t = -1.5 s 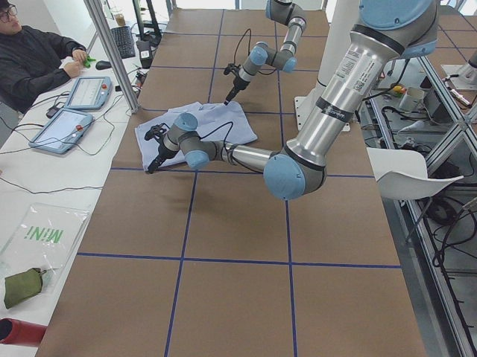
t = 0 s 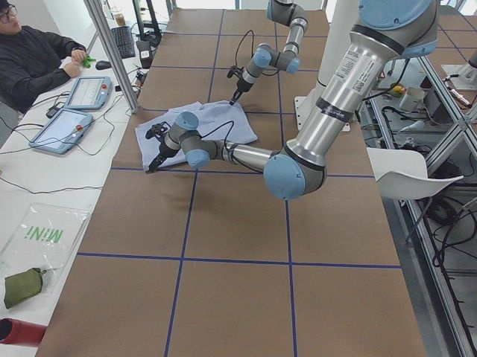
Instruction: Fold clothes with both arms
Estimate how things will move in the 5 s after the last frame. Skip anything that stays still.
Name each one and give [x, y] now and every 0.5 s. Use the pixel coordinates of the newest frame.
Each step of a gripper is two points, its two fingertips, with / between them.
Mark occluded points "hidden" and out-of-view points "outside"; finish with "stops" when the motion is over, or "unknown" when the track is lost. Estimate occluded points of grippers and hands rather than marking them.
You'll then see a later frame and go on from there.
light blue shirt: [195, 132] [196, 132] [197, 132] [197, 132] [197, 132] [197, 132] [197, 132] [197, 132] [201, 128] [209, 122] [217, 118]
robot's left gripper: [152, 171]/[164, 160] [175, 156]/[183, 142] [225, 141]/[226, 124] [246, 139]/[243, 123] [251, 141]/[248, 127] [256, 141]/[254, 129] [257, 141]/[255, 132] [257, 141]/[256, 135] [256, 139]/[256, 139] [258, 127]/[258, 127] [266, 104]/[266, 104]
robot's right gripper: [231, 105]/[231, 105] [232, 100]/[233, 99] [232, 99]/[233, 99] [232, 99]/[232, 99] [232, 99]/[232, 99] [232, 99]/[232, 99] [232, 99]/[233, 99] [232, 99]/[233, 99] [232, 99]/[233, 99] [238, 90]/[238, 90] [261, 75]/[261, 75]

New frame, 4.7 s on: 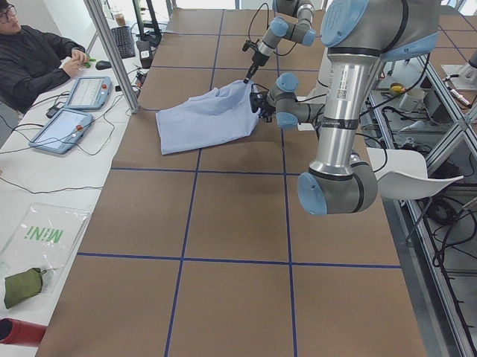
light blue shirt: [212, 120] [221, 117] [230, 113] [239, 110] [235, 110] [230, 109] stops
robot's left gripper: [260, 118]/[260, 117] [272, 96]/[272, 96] [275, 95]/[275, 95] [252, 97]/[252, 97] [224, 106]/[224, 106] [210, 119]/[210, 119] [206, 122]/[206, 120] [207, 119]/[211, 108] [206, 127]/[215, 115] [192, 158]/[208, 146] [203, 205]/[219, 188]
robot's right gripper: [245, 84]/[245, 84] [271, 68]/[271, 67] [272, 61]/[272, 61] [252, 64]/[252, 64] [229, 76]/[229, 76] [214, 89]/[214, 89] [211, 92]/[213, 89] [212, 81]/[216, 73] [215, 50]/[215, 41] [227, 16]/[223, 9] [247, 4]/outside

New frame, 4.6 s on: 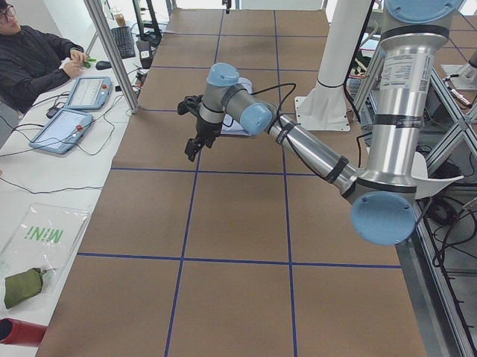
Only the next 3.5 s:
robot's left gripper: [191, 163]/[208, 151] [205, 209]/[221, 192] [221, 225]/[234, 204] [218, 244]/[229, 221] [216, 270]/[226, 243] [221, 280]/[230, 253] stops
robot's right gripper: [230, 13]/[225, 6] [247, 4]/outside stops

